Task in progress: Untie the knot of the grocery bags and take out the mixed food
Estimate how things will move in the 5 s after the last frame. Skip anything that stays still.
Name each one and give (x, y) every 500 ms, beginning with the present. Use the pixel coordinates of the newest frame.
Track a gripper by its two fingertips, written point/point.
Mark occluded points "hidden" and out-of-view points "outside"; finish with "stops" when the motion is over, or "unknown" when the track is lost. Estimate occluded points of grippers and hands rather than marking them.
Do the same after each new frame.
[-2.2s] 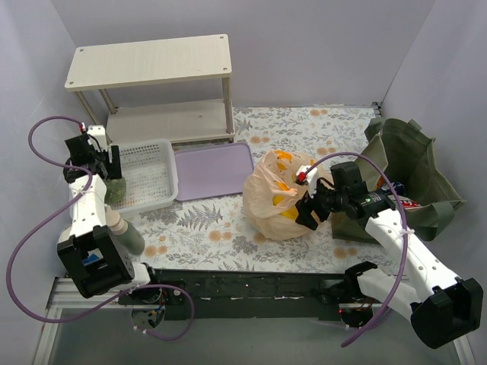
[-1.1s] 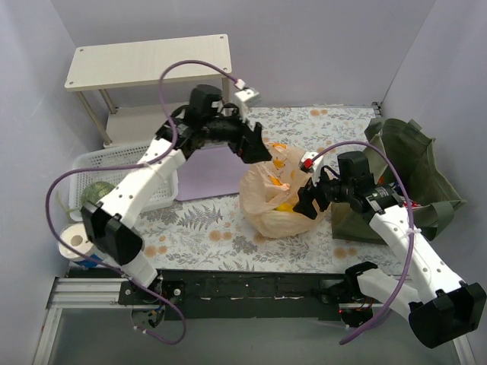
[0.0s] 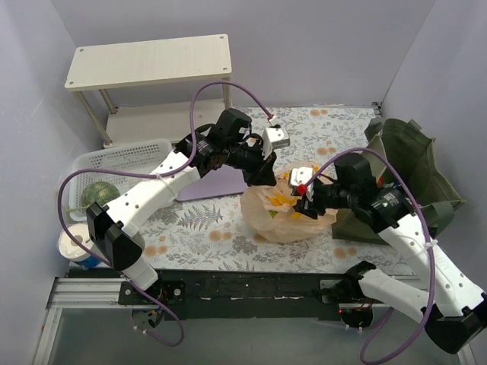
yellow mango: (286, 205) (284, 211) hidden hidden hidden hidden (282, 204) (284, 200) (282, 194) (283, 203) (287, 210)
small round green fruit: (273, 215) (269, 217) (268, 216) (266, 216) (266, 215) (272, 213) (281, 221) (283, 220) (280, 216) (278, 225) (274, 230)
robot's left gripper: (276, 182)/(276, 183) (270, 181)/(270, 182) (267, 181)/(267, 182) (262, 176)/(262, 176) (262, 185)/(262, 185) (258, 186)/(258, 186) (256, 179)/(259, 184) (269, 146)/(271, 160) (269, 174)/(269, 180) (265, 175)/(265, 178) (280, 200)/(280, 202)
robot's right gripper: (289, 208)/(291, 195) (287, 252)/(286, 244) (281, 235)/(281, 227) (279, 218)/(285, 200) (277, 217)/(282, 196) (283, 207)/(287, 196) (293, 218)/(297, 203) (293, 216)/(298, 202) (283, 203)/(290, 190) (289, 214)/(297, 204) (286, 215)/(293, 207)

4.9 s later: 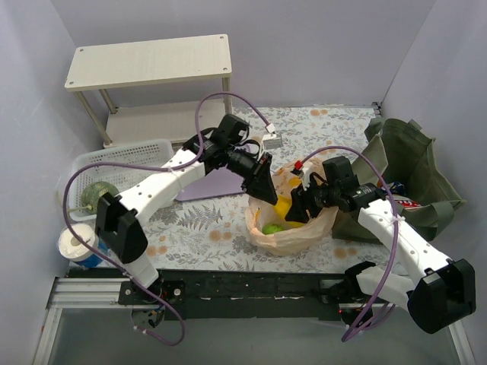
peach plastic bag: (291, 208) (291, 208) (294, 211) (293, 210) (293, 205) (295, 204) (297, 202) (299, 201) (301, 201) (301, 203) (305, 196)
yellow mango: (287, 210) (286, 208) (287, 212) (285, 204) (272, 182) (238, 148) (227, 144) (228, 152) (227, 155) (222, 156) (222, 156)
small round green fruit: (273, 231) (279, 227) hidden hidden (284, 225) (285, 226) (284, 226) (285, 225) hidden (285, 223) (285, 214)
robot's left gripper: (277, 200)/(277, 203) (279, 192)/(282, 201) (281, 199)/(283, 209) (282, 202)/(284, 208) (268, 178)/(269, 186) (222, 140)/(228, 143) (219, 147)/(228, 141) (222, 164)/(231, 157) (216, 160)/(232, 151) (207, 159)/(227, 152) (214, 146)/(232, 143)
robot's right gripper: (286, 216)/(293, 208) (288, 216)/(294, 207) (287, 218)/(292, 209) (285, 213)/(291, 204) (291, 218)/(299, 205) (294, 216)/(304, 204) (297, 215)/(306, 204) (301, 211)/(310, 200) (303, 212)/(313, 201) (303, 213)/(313, 203) (304, 207)/(316, 193)

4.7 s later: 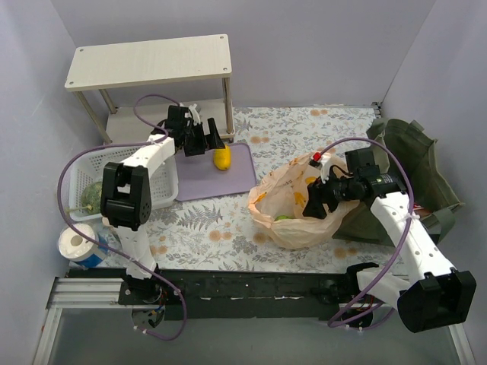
peach plastic bag: (301, 203) (308, 190) (307, 189) (305, 193) (302, 195) (290, 199) (287, 200) (288, 198) (289, 195) (293, 192) (299, 191)
small round green fruit: (285, 223) (286, 206) (294, 206) hidden hidden (279, 218) (279, 218) (280, 216) (284, 209) (282, 200) (266, 190)
robot's left gripper: (205, 153)/(225, 147) (245, 149)/(258, 157) (273, 174)/(286, 192) (281, 193)/(281, 193) (277, 192)/(277, 193) (254, 215)/(254, 216) (256, 216)/(256, 216) (255, 215)/(255, 216) (254, 209)/(255, 210) (253, 174)/(264, 199) (217, 153)/(234, 179)
robot's right gripper: (303, 213)/(313, 202) (309, 198)/(322, 181) (305, 203)/(318, 190) (305, 217)/(313, 201) (324, 217)/(329, 202) (292, 224)/(292, 212) (277, 225)/(278, 209) (278, 214)/(279, 210) (285, 210)/(287, 199) (290, 197)/(293, 185) (282, 144)/(286, 131)

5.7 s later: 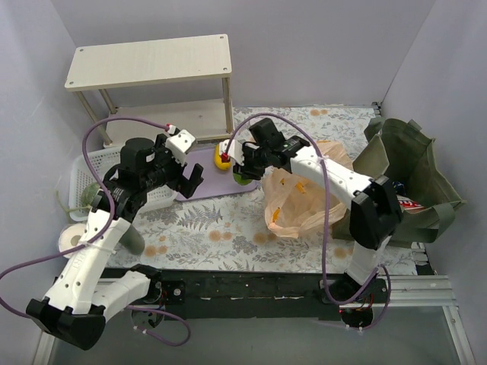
peach plastic bag: (307, 190) (307, 190) (307, 192) (307, 195) (306, 182) (306, 154) (315, 105) (315, 101) stops
olive green tote bag: (399, 184) (399, 184) (399, 184) (399, 184) (399, 184) (399, 184) (399, 184) (398, 185) (391, 187) (349, 190) (310, 190)
cassava chips packet: (402, 205) (402, 205) hidden hidden hidden hidden (402, 205) (401, 205) (394, 203) (349, 194) (323, 187)
robot's left gripper: (180, 159)/(203, 178) (177, 165)/(201, 183) (182, 166)/(205, 183) (194, 157)/(214, 174) (200, 153)/(219, 168) (200, 143)/(217, 162) (204, 141)/(220, 160) (214, 145)/(228, 163) (223, 150)/(236, 167) (223, 151)/(236, 171) (235, 127)/(249, 141)
robot's right gripper: (242, 176)/(243, 166) (232, 175)/(233, 167) (226, 175)/(230, 153) (255, 143)/(264, 109) (299, 192)/(301, 163) (308, 109)/(308, 109) (321, 86)/(334, 67) (377, 144)/(404, 130) (372, 170)/(374, 170) (300, 201)/(301, 200) (285, 181)/(291, 160)

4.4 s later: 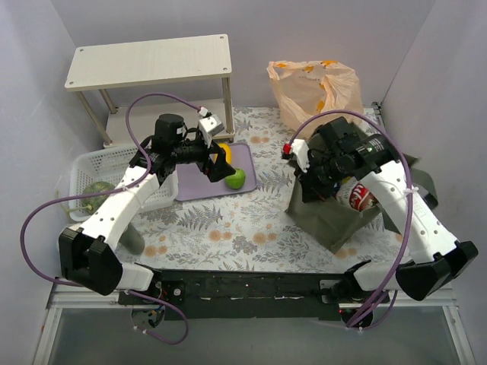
olive green tote bag: (355, 190) (311, 190) stops
cassava chips packet: (353, 195) (324, 186) (321, 190) hidden (325, 183) (319, 157) (313, 127) (309, 117) (307, 95) (287, 49) (201, 29)
robot's left gripper: (223, 151)/(236, 171) (233, 130)/(247, 145) (267, 124)/(279, 138) (257, 133)/(270, 152) (256, 139)/(268, 158) (262, 126)/(274, 147) (278, 103)/(286, 128) (283, 121)/(285, 132) (284, 125)/(284, 127) (263, 49)/(265, 51) (187, 43)/(188, 43)
robot's right gripper: (303, 199)/(303, 199) (285, 184)/(291, 164) (314, 181)/(322, 163) (339, 181)/(342, 164) (336, 164)/(336, 164) (353, 127)/(353, 127) (338, 98)/(338, 98) (332, 92)/(332, 92) (348, 75)/(372, 56) (377, 49)/(414, 34) (367, 58)/(400, 42)

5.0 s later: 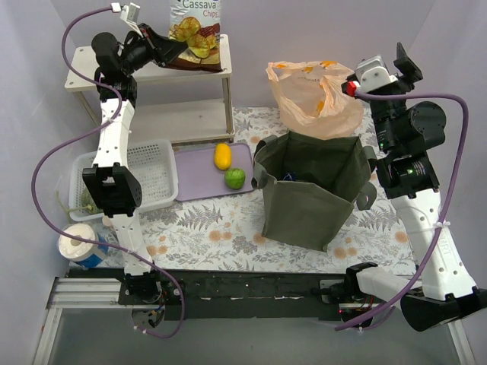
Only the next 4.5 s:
cassava chips packet: (195, 27) (194, 31) (192, 33) (191, 32) (187, 34) (184, 37) stops
robot's left gripper: (186, 43)/(187, 44) (178, 54)/(186, 55) (163, 51)/(177, 53) (162, 57)/(179, 61) (175, 62)/(179, 62) (163, 68)/(164, 68) (158, 58)/(166, 59) (144, 44)/(163, 57) (274, 88)/(282, 114) (302, 131)/(305, 146)
robot's right gripper: (366, 59)/(399, 43) (355, 72)/(385, 56) (356, 78)/(384, 61) (351, 88)/(378, 71) (353, 93)/(380, 77) (355, 94)/(382, 78) (351, 96)/(377, 79) (320, 162)/(330, 148) (311, 208)/(314, 197) (314, 216)/(316, 204)

